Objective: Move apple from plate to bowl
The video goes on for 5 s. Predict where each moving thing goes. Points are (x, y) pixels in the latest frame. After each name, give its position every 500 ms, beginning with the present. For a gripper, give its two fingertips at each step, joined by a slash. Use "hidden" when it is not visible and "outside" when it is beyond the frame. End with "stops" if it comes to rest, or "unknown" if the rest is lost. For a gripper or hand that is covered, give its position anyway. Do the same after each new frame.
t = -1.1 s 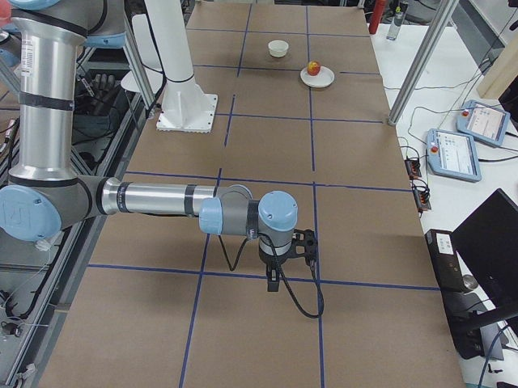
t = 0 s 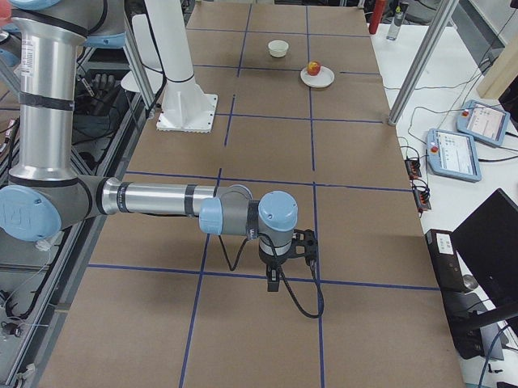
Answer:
red-yellow apple: (313, 69) (313, 69) (313, 69) (313, 69) (313, 69) (313, 69) (313, 69) (313, 69) (313, 69) (315, 60) (316, 50)
right gripper: outside (313, 21)/(313, 16) (316, 44)/(315, 38) (316, 62)/(316, 57) (314, 68)/(313, 62) (312, 72)/(312, 66) (313, 73)/(312, 67) (315, 73)/(313, 67) (316, 73)/(315, 67) (318, 64)/(317, 58) (320, 54)/(319, 49)

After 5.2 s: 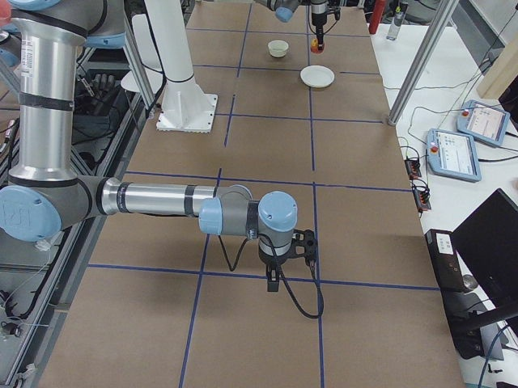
red-yellow apple: (317, 46) (306, 40) (294, 33) (285, 31) (282, 39) (279, 45) stops
right gripper: (321, 50)/(320, 44) (308, 43)/(307, 38) (296, 37)/(295, 32) (286, 35)/(286, 30) (283, 42)/(283, 37) (281, 48)/(280, 43) (281, 41)/(281, 37) (284, 29)/(283, 24) outside outside outside

